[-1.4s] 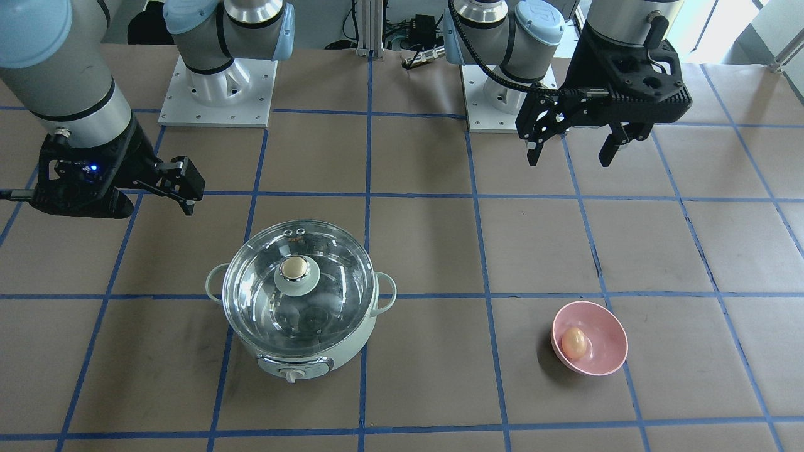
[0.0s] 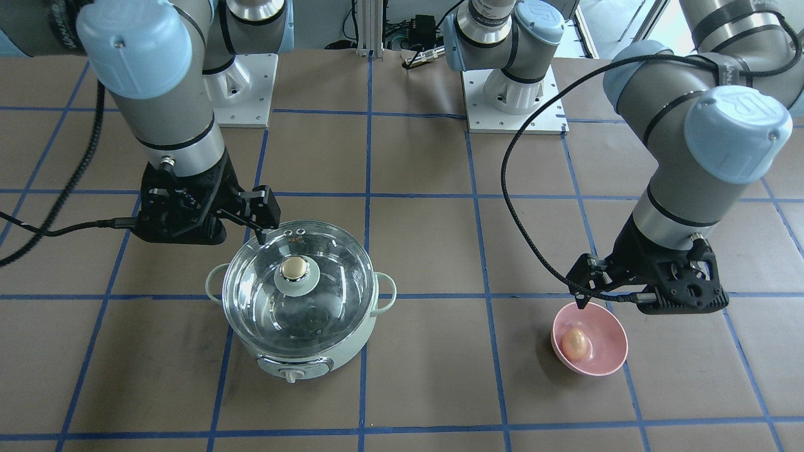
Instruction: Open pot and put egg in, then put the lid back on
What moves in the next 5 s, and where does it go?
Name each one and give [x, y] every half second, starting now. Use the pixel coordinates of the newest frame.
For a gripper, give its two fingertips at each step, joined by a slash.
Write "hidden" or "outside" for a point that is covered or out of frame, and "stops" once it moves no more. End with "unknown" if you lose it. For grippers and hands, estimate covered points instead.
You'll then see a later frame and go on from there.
glass pot lid with knob: [299, 286] [299, 286] [299, 286] [299, 286] [299, 286] [299, 286] [295, 288] [290, 290] [240, 294] [174, 299] [108, 304]
brown egg: [574, 343] [574, 343] [574, 343] [574, 343] [574, 343] [574, 343] [579, 345] [584, 347] [546, 323] [493, 289] [441, 256]
robot's left gripper: [644, 308]/[586, 310] [653, 328]/[599, 330] [634, 328]/[583, 326] [620, 332]/[571, 328] [607, 337]/[560, 332] [602, 341]/[557, 335] [596, 345]/[558, 340] [590, 345]/[567, 342] [609, 331]/[584, 330] [583, 282]/[556, 283] [454, 247]/[425, 246]
robot's right gripper: [275, 242]/[214, 240] [313, 259]/[256, 254] [321, 268]/[265, 263] [322, 273]/[267, 268] [317, 273]/[274, 269] [312, 273]/[282, 271] [311, 273]/[282, 271] [304, 275]/[275, 272] [276, 278]/[245, 276] [201, 282]/[167, 284] [121, 286]/[85, 293]

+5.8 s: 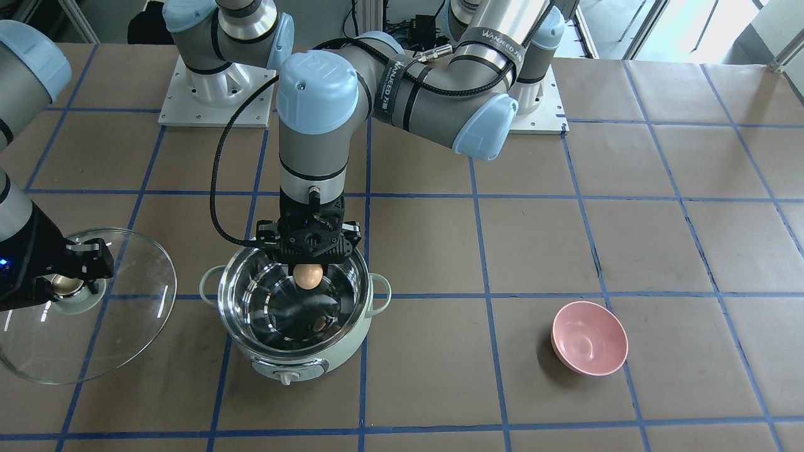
glass pot lid with knob: [83, 305] [82, 304] [83, 305] [83, 305] [83, 305] [93, 303] [132, 296] [172, 289] [227, 283] [282, 277] [300, 278]
brown egg: [308, 274] [298, 289] [291, 295] [288, 297] [289, 299] [288, 301] [277, 302] [266, 303] [263, 303] stops
robot's left gripper: [322, 267]/[293, 267] [310, 281]/[283, 281] [301, 286]/[275, 286] [299, 290]/[273, 290] [303, 289]/[275, 288] [310, 277]/[257, 275] [334, 228]/[273, 226] [456, 222]/[390, 222] [571, 211]/[507, 209] [591, 203]/[529, 200] [580, 202]/[517, 198]
robot's right gripper: [98, 287]/[61, 294] [97, 285]/[59, 292] [97, 286]/[59, 293] [97, 286]/[59, 293] [97, 286]/[60, 293] [98, 287]/[61, 294] [100, 285]/[63, 291] [182, 270]/[147, 272] [284, 252]/[252, 252] [325, 252]/[296, 252] [317, 259]/[287, 261]

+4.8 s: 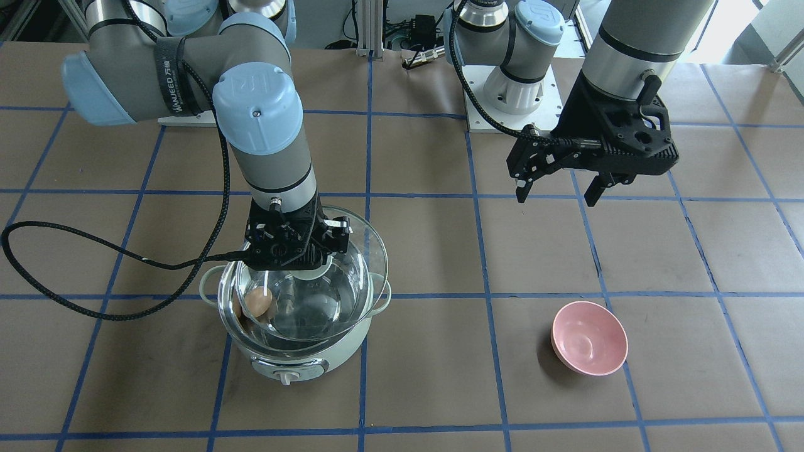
glass pot lid with knob: [309, 274] [290, 282] stops
robot's right gripper: [326, 256]/[296, 257] [304, 264]/[274, 265] [301, 265]/[271, 266] [303, 267]/[273, 268] [303, 268]/[273, 269] [304, 269]/[274, 270] stops

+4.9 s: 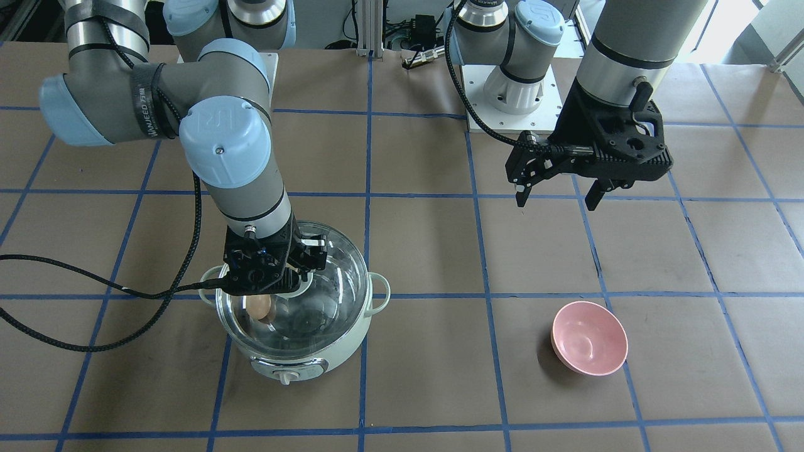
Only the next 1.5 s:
robot's right gripper: [308, 273]/[278, 275] [315, 270]/[269, 274] [312, 255]/[255, 259] [249, 215]/[184, 218]

